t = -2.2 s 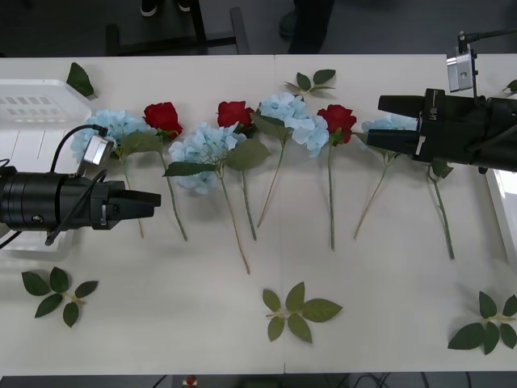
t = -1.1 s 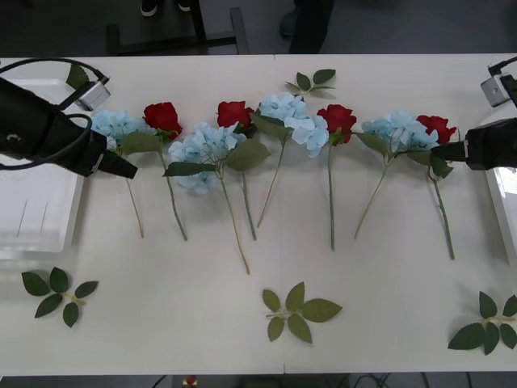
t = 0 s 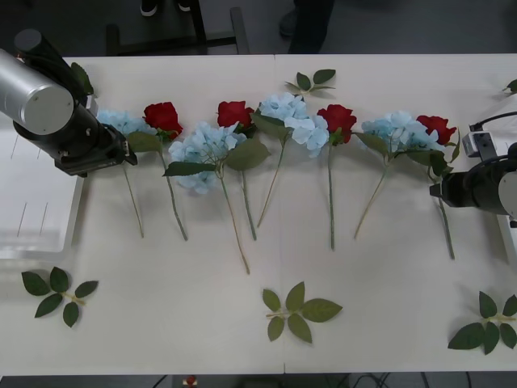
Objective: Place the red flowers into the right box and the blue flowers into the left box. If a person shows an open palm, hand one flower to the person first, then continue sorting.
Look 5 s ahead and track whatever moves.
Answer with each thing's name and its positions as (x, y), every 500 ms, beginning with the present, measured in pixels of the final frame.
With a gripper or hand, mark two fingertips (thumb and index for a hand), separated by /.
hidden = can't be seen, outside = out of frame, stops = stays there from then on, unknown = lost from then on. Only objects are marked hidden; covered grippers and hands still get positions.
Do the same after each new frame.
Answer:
red rose: (438, 176) (438, 176) (437, 178) (437, 180) (457, 154) (459, 125) (452, 130) (441, 143) (419, 154) stops
blue hydrangea: (393, 158) (393, 158) (393, 158) (392, 158) (405, 158) (421, 143) (418, 145) (412, 149) (410, 146) stops
human hand: outside outside outside outside (235, 25)/(265, 76) (240, 84)/(272, 126) (241, 100)/(273, 139) (240, 100)/(271, 137) (237, 93)/(267, 131) stops
robot's left gripper: (133, 162)/(90, 172) (134, 157)/(93, 170) (155, 171)/(116, 182) (145, 169)/(120, 174) (133, 174)/(132, 174) (134, 174)/(133, 174) stops
robot's right gripper: (435, 190)/(477, 187) (420, 177)/(459, 175) (419, 172)/(443, 170) (429, 172)/(430, 172) (450, 152)/(451, 152) (452, 124)/(453, 124) (448, 125)/(448, 125) (443, 135)/(462, 136) (488, 142)/outside (431, 175)/(468, 171) (400, 163)/(434, 160)

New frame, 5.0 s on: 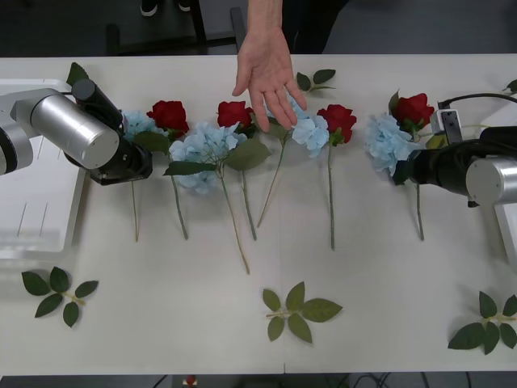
red rose: (418, 153) (423, 153) (426, 152) (436, 140) (448, 125) (445, 132) (430, 155) (432, 156) (432, 157) (432, 159) (432, 161)
blue hydrangea: (410, 145) (413, 144) (415, 143) (420, 131) (426, 116) (422, 125) (410, 151) stops
human hand: (235, 95)/(266, 131) (229, 93)/(259, 128) (228, 92)/(258, 127) (225, 89)/(254, 124) (221, 86)/(250, 121) (220, 84)/(249, 120) (221, 83)/(250, 119) (221, 83)/(250, 119) stops
robot's right gripper: (400, 163)/(434, 160) (410, 161)/(438, 160) (427, 163)/(428, 163) (440, 138)/(441, 138) (455, 123)/(455, 123) (446, 128)/(453, 128) (440, 130)/(464, 130) (484, 151)/(511, 151) (456, 157)/(480, 157) (433, 146)/(456, 145) (426, 157)/(449, 155)

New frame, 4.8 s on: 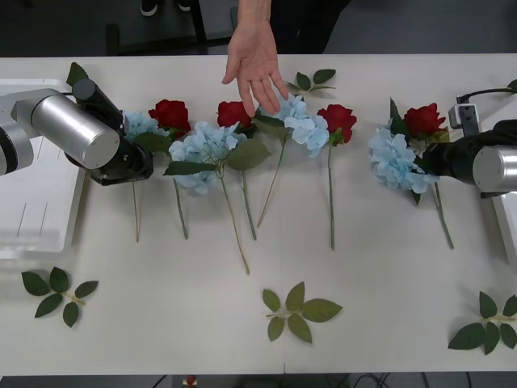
red rose: (432, 161) (431, 162) (431, 162) (443, 143) (446, 116) (425, 87) (387, 57) (349, 26) (340, 17) (339, 15) hidden
human hand: (225, 82)/(252, 116) (224, 81)/(252, 114) (221, 78)/(249, 112) (217, 75)/(245, 109) (217, 74)/(244, 108) (242, 68)/(262, 99) (286, 59)/(292, 85) (329, 50)/(323, 71) outside outside outside
robot's right gripper: (427, 156)/(449, 155) (422, 157)/(444, 157) (430, 164)/(430, 164) (441, 143)/(441, 143) (452, 118)/(452, 118) (421, 66)/(422, 66) (363, 37)/(364, 37) outside outside outside outside

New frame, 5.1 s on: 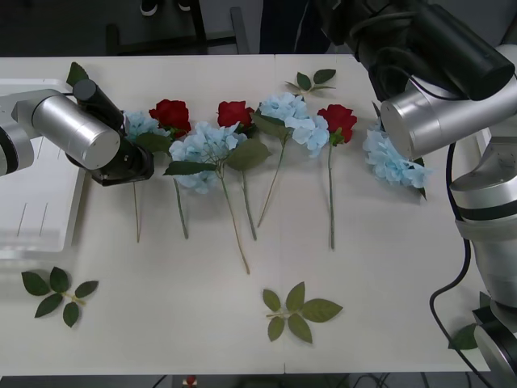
blue hydrangea: (403, 152) (403, 152) (403, 152) (403, 152) (403, 152) (403, 152) (403, 153) (403, 153) (402, 154) (406, 141) (410, 129)
blue hydrangea: (125, 160) (125, 160) (125, 160) (137, 164) (95, 121) (6, 109) (10, 125) (14, 141) (18, 157) stops
robot's left gripper: (139, 176)/(138, 176) (139, 176)/(139, 176) (139, 176)/(139, 176) (142, 177)/(142, 177) (92, 140)/(92, 140) outside outside outside (22, 159)/outside (67, 140)/(22, 165) (167, 146)/(129, 170)
robot's right gripper: outside (370, 72)/(420, 65) (440, 142)/(486, 141) (458, 114)/(500, 88) (486, 117)/(515, 77) (452, 141)/(468, 104) (429, 135)/(437, 98) (435, 143)/(443, 107) (413, 154)/(414, 120) (399, 150)/(398, 144) (411, 137)/(412, 136)

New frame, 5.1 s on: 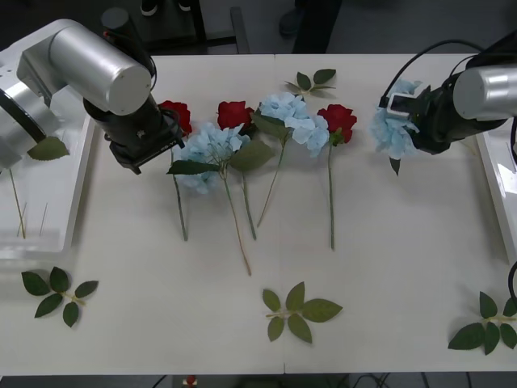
blue hydrangea: (410, 126) (399, 114) (387, 101) (375, 89) (351, 44) (325, 5) (313, 0) hidden hidden hidden hidden
human hand: outside outside outside (214, 108)/(245, 142) (220, 108)/(250, 141) (241, 93)/(271, 124) (311, 37)/(315, 51) outside outside outside outside
robot's left gripper: (179, 146)/(141, 168) (186, 143)/(152, 166) (185, 143)/(151, 166) (174, 142)/(138, 164) (171, 142)/(133, 163) stops
robot's right gripper: (417, 129)/(417, 129) (421, 110)/(421, 109) (382, 114)/(383, 113) (349, 106)/(349, 106) (346, 60)/(347, 60) outside outside outside outside (330, 87)/(382, 65) (359, 179)/(400, 171)

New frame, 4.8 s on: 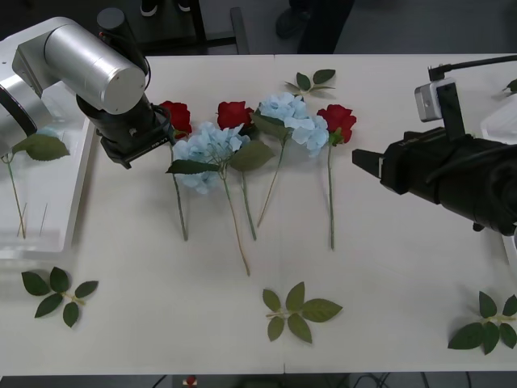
red rose: (334, 162) (334, 162) (334, 162) (343, 161) (343, 142) (373, 108) (515, 117) hidden hidden (515, 174) (514, 173)
red rose: (172, 158) (172, 158) (172, 158) (172, 158) (172, 158) (167, 160) (167, 160) (126, 130) (141, 82) (227, 68) (284, 50)
robot's left gripper: (170, 142)/(132, 163) (167, 141)/(130, 162) (174, 139)/(141, 160) (185, 147)/(152, 167) (187, 167)/(153, 185) (171, 173)/(167, 175) (171, 174)/(170, 174) (130, 151)/(130, 151) (140, 102)/(140, 102) (217, 95)/(217, 95) (289, 88)/(289, 87)
robot's right gripper: (357, 152)/(402, 136) (344, 177)/(382, 177) (314, 159)/(350, 160) (333, 156)/(346, 155) (335, 137)/(335, 137) (365, 105)/(366, 105) outside outside outside outside outside

